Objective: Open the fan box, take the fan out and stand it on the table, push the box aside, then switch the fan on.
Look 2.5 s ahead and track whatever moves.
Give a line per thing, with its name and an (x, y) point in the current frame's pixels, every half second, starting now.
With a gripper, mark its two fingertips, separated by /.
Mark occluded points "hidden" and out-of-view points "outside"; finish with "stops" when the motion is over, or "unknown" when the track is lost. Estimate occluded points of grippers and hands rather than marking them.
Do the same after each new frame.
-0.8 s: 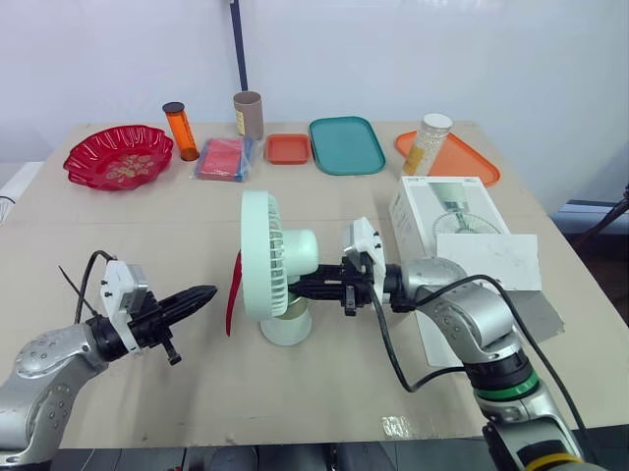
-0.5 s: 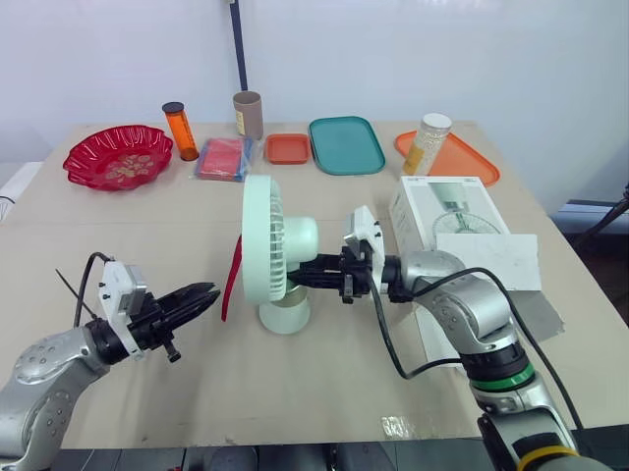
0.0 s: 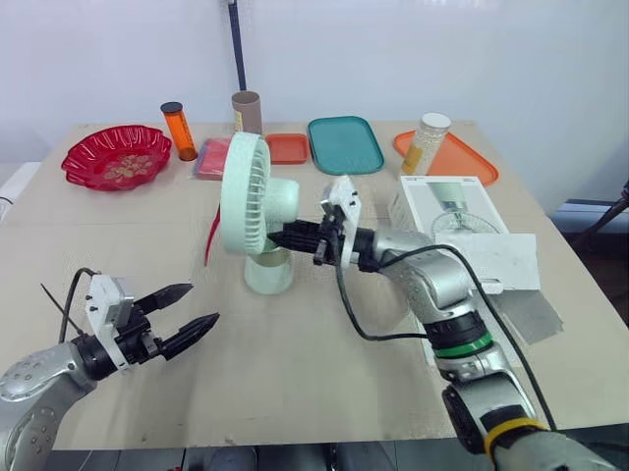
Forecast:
mint green desk fan: (258, 207) (246, 205) (237, 206) stops
left gripper: (194, 286)/(219, 314) (198, 287)/(225, 315) (202, 289)/(230, 317) (207, 287)/(236, 316) (205, 277)/(234, 306) (184, 266)/(214, 293)
right gripper: (270, 228)/(266, 235) (260, 223)/(256, 231) (253, 222)/(249, 230) (261, 215)/(248, 247) (302, 226)/(286, 265) (338, 246)/(318, 284)

